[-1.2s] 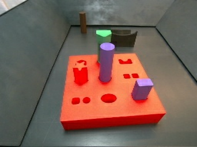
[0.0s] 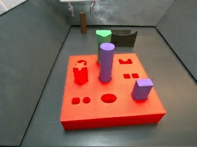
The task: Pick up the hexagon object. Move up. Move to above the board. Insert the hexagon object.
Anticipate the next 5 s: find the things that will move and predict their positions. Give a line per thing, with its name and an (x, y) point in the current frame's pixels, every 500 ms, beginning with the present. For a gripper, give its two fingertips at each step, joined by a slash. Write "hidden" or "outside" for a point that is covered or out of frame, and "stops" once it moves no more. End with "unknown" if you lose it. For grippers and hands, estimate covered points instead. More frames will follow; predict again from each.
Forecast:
brown hexagonal peg: (83, 22) (83, 22) (81, 22) (81, 22) (82, 17) (78, 9) (72, 1) (69, 0) hidden hidden hidden
gripper: (91, 15)/(75, 16) (87, 21)/(78, 21) (85, 21)/(78, 21) (86, 21)/(78, 21) (86, 14)/(78, 15) (82, 7)/(74, 7) outside outside outside outside outside

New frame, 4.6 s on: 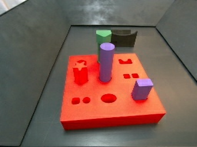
brown hexagonal peg: hidden hidden (79, 0) (75, 7) (71, 22) (73, 34) (76, 42) (77, 48) (79, 50) (81, 50) (84, 52)
green triangular-headed peg: (103, 46) (103, 46) (103, 46) (103, 46) (103, 46) (103, 46) (103, 46) (103, 46) (104, 46) (106, 46) (108, 46)
gripper: outside outside outside outside (79, 20)/(64, 20) (82, 35)/(68, 36) (84, 39)/(71, 40) (84, 45)/(71, 45) (84, 46)/(71, 46) (87, 46)/(75, 47) (92, 50)/(80, 50)

